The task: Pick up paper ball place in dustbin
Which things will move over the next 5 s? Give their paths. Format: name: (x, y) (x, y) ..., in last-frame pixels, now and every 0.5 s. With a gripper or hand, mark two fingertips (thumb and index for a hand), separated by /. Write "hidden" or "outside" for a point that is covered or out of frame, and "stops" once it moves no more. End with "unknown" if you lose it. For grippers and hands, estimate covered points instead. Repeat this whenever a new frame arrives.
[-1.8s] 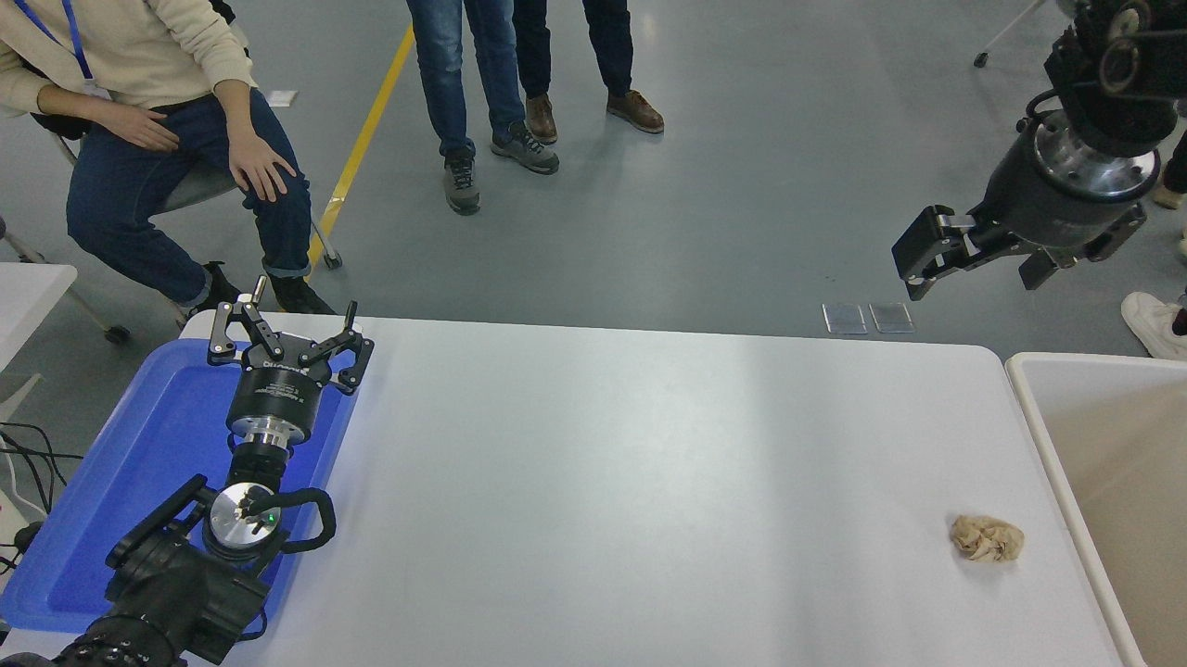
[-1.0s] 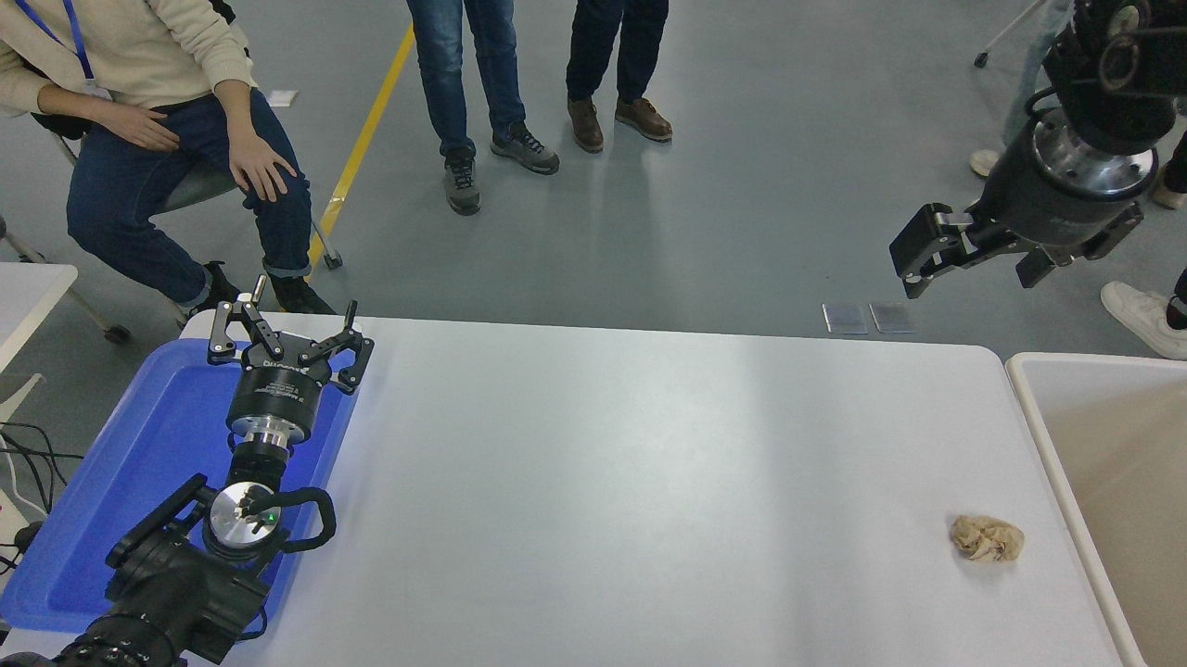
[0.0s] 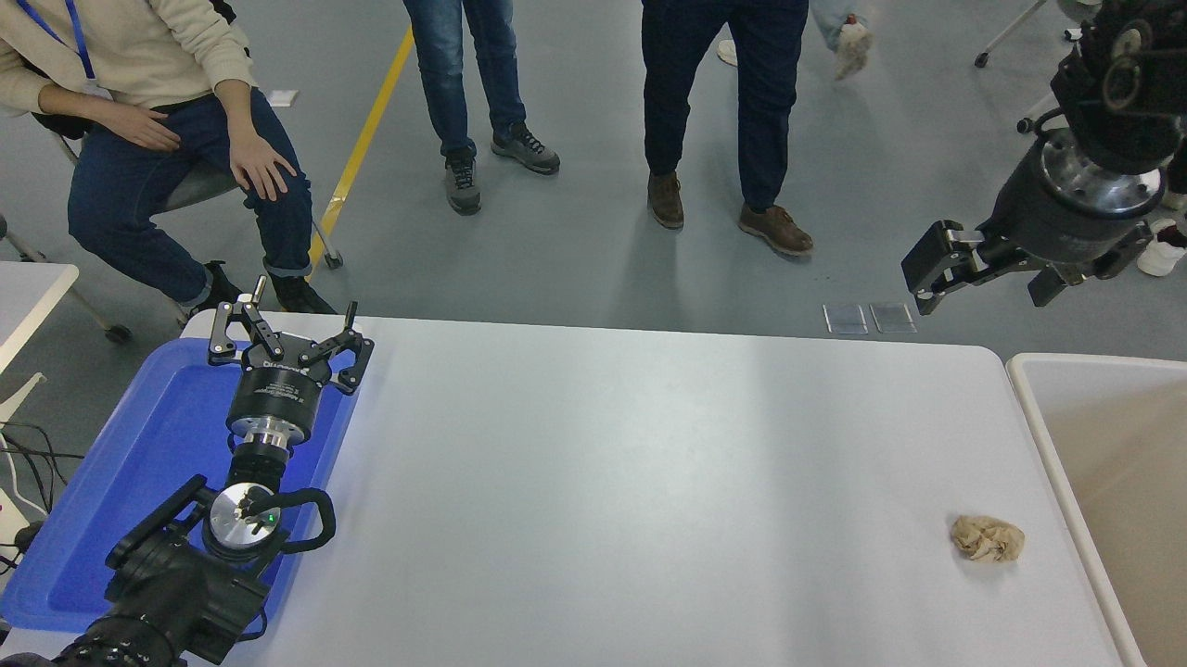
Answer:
crumpled brown paper ball: (987, 539) (987, 539) (987, 539) (987, 539) (987, 539) (987, 539) (987, 539) (988, 540) (987, 540) (1005, 533) (1033, 520)
left hand: (165, 117)/(180, 141) (165, 117)/(180, 141) (165, 117)/(180, 141) (165, 117)/(180, 141) (165, 117)/(180, 141) (165, 117)/(180, 141) (165, 117)/(180, 141) (165, 117)/(180, 141) (165, 117)/(180, 141) (165, 117)/(180, 141) (135, 166)/(127, 186)
right hand: (295, 174)/(284, 193) (295, 174)/(284, 193) (295, 174)/(284, 193) (295, 174)/(284, 193) (295, 174)/(284, 193) (295, 174)/(284, 193) (295, 174)/(284, 193) (295, 174)/(284, 193) (295, 174)/(284, 193) (293, 174)/(282, 193) (250, 177)/(253, 197)
robot's right gripper: (929, 299)/(1035, 291) (997, 325)/(1110, 320) (1010, 400)/(1121, 409) (1006, 464)/(1109, 479) (965, 470)/(1052, 489) (988, 505)/(1074, 528) (970, 525)/(1051, 553) (962, 524)/(1025, 548) (983, 546)/(983, 546) (998, 541)/(998, 541) (1026, 529)/(1026, 529)

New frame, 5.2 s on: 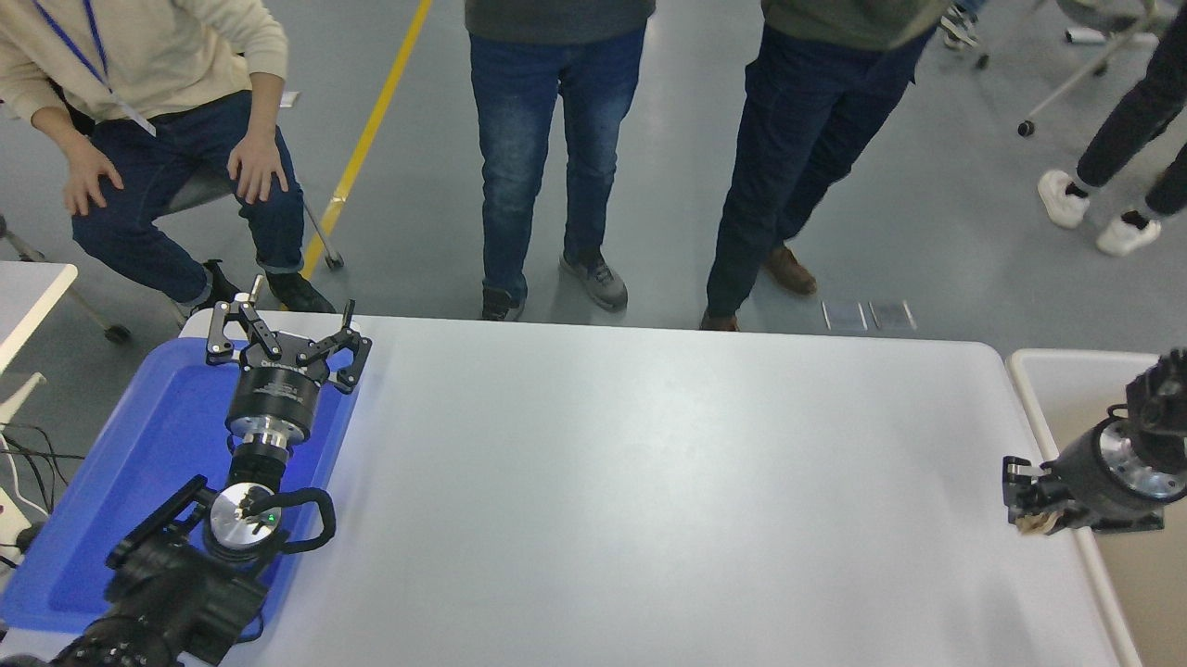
crumpled brown paper ball: (1042, 515) (1070, 414) (1108, 323) (1142, 296) hidden hidden hidden hidden hidden hidden hidden
left hand: (122, 187)/(104, 206) (136, 204)/(134, 230) (136, 184)/(141, 206) (133, 105)/(140, 121) (185, 95)/(191, 117) outside outside outside outside outside (888, 6)/(896, 13)
right hand: (232, 178)/(241, 198) (218, 167)/(224, 196) (222, 145)/(240, 169) (230, 35)/(241, 57) outside (397, 22)/(410, 28) outside outside outside outside outside
robot's right gripper: (1034, 518)/(1034, 518) (1055, 420)/(1055, 420) (1092, 316)/(1092, 316) (1162, 306)/(1162, 306) outside outside outside outside outside outside outside

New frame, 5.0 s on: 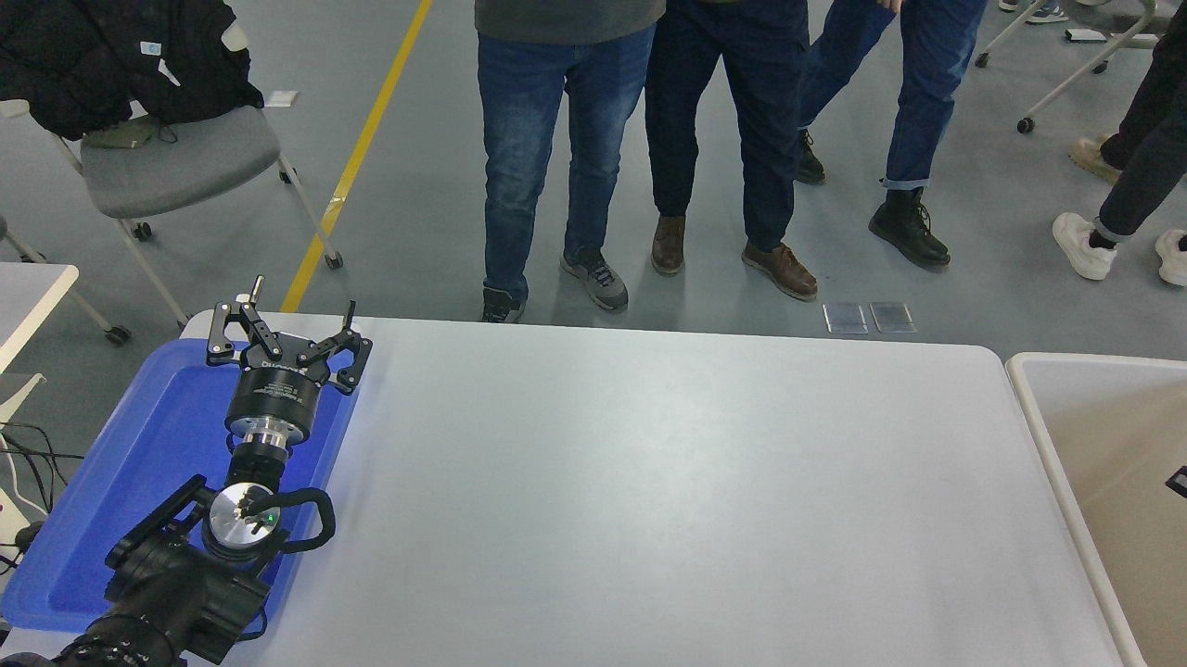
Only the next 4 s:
left hand: (887, 6)/(896, 13) (936, 20)/(927, 32) (1004, 76)/(992, 92) (1084, 127)/(1069, 147) (1042, 108)/(1026, 124) (1127, 108)/(1110, 122) (1159, 65)/(1144, 70) outside outside
right hand: outside (1128, 25)/(1117, 42) (1150, 33)/(1141, 46) outside outside outside outside outside outside
robot's right gripper: outside outside outside outside (1181, 348)/(1146, 417) (1055, 302)/(994, 355) (993, 300)/(929, 347) (999, 279)/(934, 326) (991, 279)/(928, 327)

